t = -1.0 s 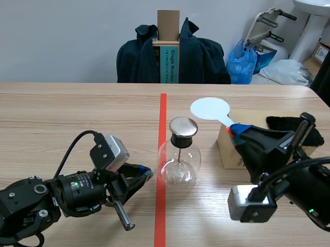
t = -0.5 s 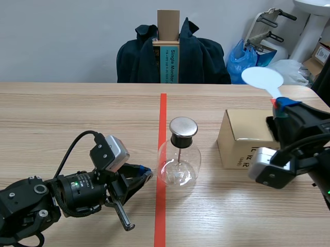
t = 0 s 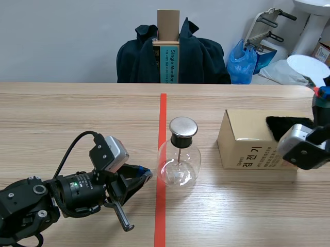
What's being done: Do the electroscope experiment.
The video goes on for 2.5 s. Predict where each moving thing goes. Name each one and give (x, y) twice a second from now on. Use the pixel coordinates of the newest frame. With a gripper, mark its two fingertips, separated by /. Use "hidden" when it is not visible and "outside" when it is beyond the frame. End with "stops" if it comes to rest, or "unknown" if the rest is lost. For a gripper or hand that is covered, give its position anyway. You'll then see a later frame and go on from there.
white round paddle with red tape: (310, 72) (266, 119) (252, 134) (253, 135) stops
robot's left gripper: (147, 172)/(147, 172) (132, 171)/(132, 171) (97, 172)/(108, 197) (82, 154)/(107, 210) (82, 154)/(107, 209) (83, 159)/(109, 213)
robot's right gripper: (320, 94)/(321, 93) (271, 139)/(271, 138) (259, 154)/(259, 153) (255, 170)/(284, 132) (318, 170)/outside (293, 109)/outside

